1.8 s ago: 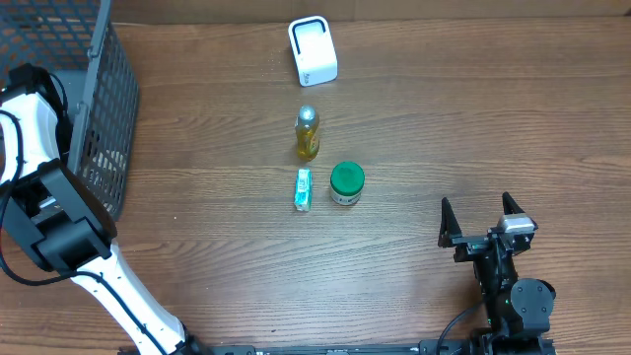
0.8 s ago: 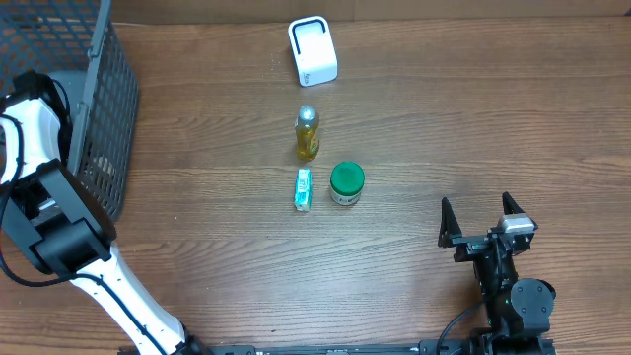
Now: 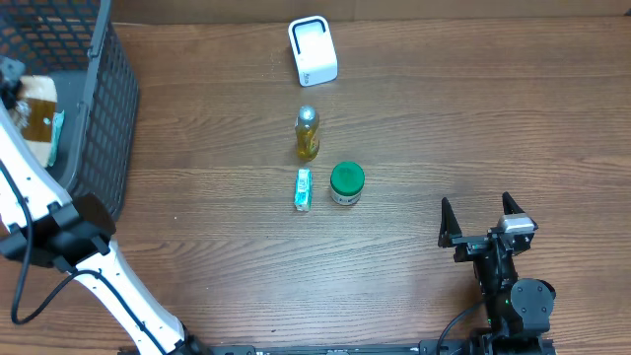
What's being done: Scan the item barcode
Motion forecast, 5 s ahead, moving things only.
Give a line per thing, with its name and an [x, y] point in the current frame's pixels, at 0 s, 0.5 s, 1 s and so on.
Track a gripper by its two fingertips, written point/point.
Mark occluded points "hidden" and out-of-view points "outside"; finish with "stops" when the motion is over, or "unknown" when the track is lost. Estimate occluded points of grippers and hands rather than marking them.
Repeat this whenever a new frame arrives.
brown and cream snack pouch: [34, 118] [39, 81] [126, 54] [211, 80] [238, 125] [238, 152] [240, 159] [241, 158] stops
robot's left gripper: outside/[0, 95] [3, 52]/[7, 47] [125, 20]/[130, 17] [227, 63]/[232, 62] [243, 118]/[248, 117] [243, 150]/[248, 149] [244, 150]/[248, 150] [246, 149]/[250, 149] [242, 149]/[258, 149] [236, 149]/[263, 149] [236, 149]/[264, 149]

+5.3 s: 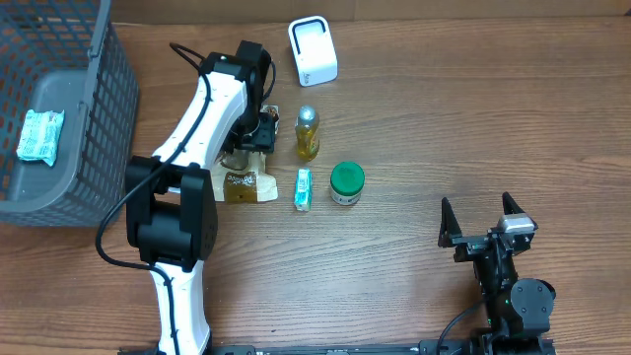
teal packet: [40, 136] [40, 136] hidden [40, 136] [40, 136] [40, 136] [51, 123] [106, 99] [172, 96] [217, 116] [222, 130]
robot's left gripper: [233, 148]/[263, 149] [157, 23]/[211, 22] outside/[48, 16] [21, 117]/[66, 104] [32, 149]/[68, 138] [45, 148]/[51, 146] [34, 116]/[35, 115] [66, 76]/[67, 76] [198, 109]/[198, 109] [219, 127]/[219, 127] [221, 134]/[221, 134]

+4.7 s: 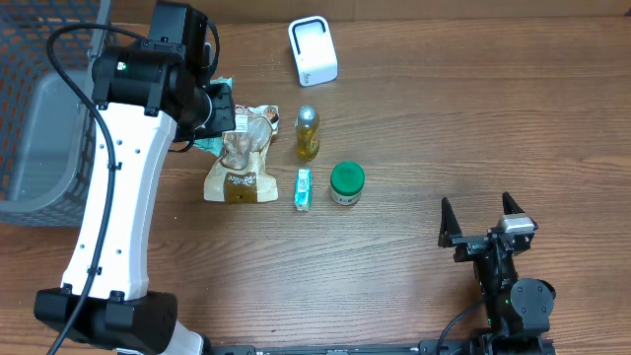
brown and cream snack pouch: [243, 154] [243, 154] [243, 154] [239, 151] [225, 152] [213, 156] [216, 168] [221, 188] [225, 207] [225, 208] [221, 202]
teal packet: [213, 116] [228, 139] [263, 160] [258, 175] [235, 167] [220, 154] hidden [243, 163] [237, 186] [242, 239] [217, 246]
robot's left gripper: [216, 126]/[216, 126] [235, 149]/[235, 149] [270, 169]/[271, 168] [269, 186]/[269, 186] [220, 178]/[221, 177] [215, 119]/[216, 119] [232, 123]/[232, 123] [255, 172]/[255, 172] [246, 192]/[246, 192] [244, 246]/[244, 246] [225, 268]/[226, 268]

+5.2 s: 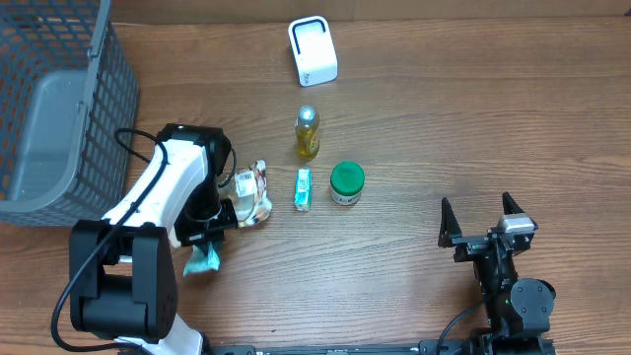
brown and cream snack pouch: [219, 199] [223, 167] [227, 140] stops
teal packet: [204, 244] [206, 205] [212, 177] [237, 186] [260, 191] [261, 204] [259, 206] stops
robot's left gripper: [211, 256]/[212, 256] [210, 190]/[211, 190] [214, 187]/[214, 187] [245, 193]/[245, 193] [253, 192]/[254, 192] [249, 205]/[262, 204] [242, 181]/[262, 178] [250, 200]/[259, 199] [247, 217]/[264, 216] [251, 217]/[265, 217] [255, 193]/[272, 192]

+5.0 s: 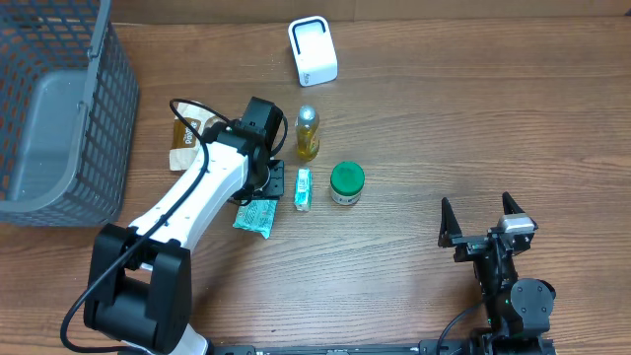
teal packet: [257, 207] [258, 207] [257, 209] [256, 211] [256, 212] [256, 210] [256, 210] [256, 210] [256, 210] [256, 216] [254, 225]
robot's left gripper: [255, 193]/[272, 192] [250, 204]/[271, 204] [246, 209]/[267, 209] [244, 217]/[257, 217] [244, 231]/[262, 231] [252, 203]/[268, 203] [258, 168]/[258, 168] [254, 187]/[255, 187] [255, 178]/[256, 178] [257, 174]/[257, 174] [249, 182]/[250, 182]

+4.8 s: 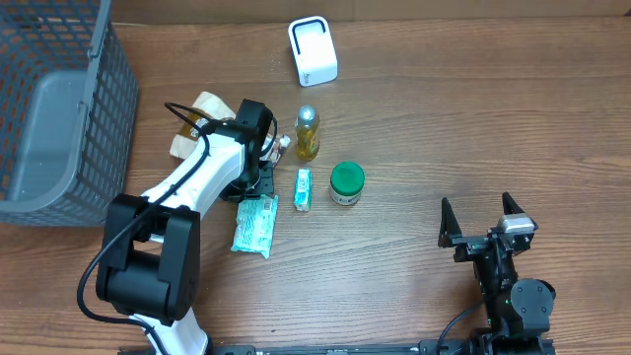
brown and cream snack pouch: [229, 141] [234, 145] [235, 146] [229, 143] [223, 139] [219, 136] stops
teal packet: [254, 226] [254, 225] [254, 225] [254, 225] [254, 225] [255, 223] [256, 219] [258, 215] [260, 209] stops
robot's left gripper: [251, 195]/[251, 195] [242, 163]/[244, 163] [230, 171]/[246, 166] [221, 164]/[224, 162] [215, 165]/[223, 162] [201, 153]/[218, 149] [233, 216]/[246, 216] [245, 221]/[256, 220] [247, 195]/[260, 195] [247, 215]/[261, 214] [241, 224]/[255, 222]

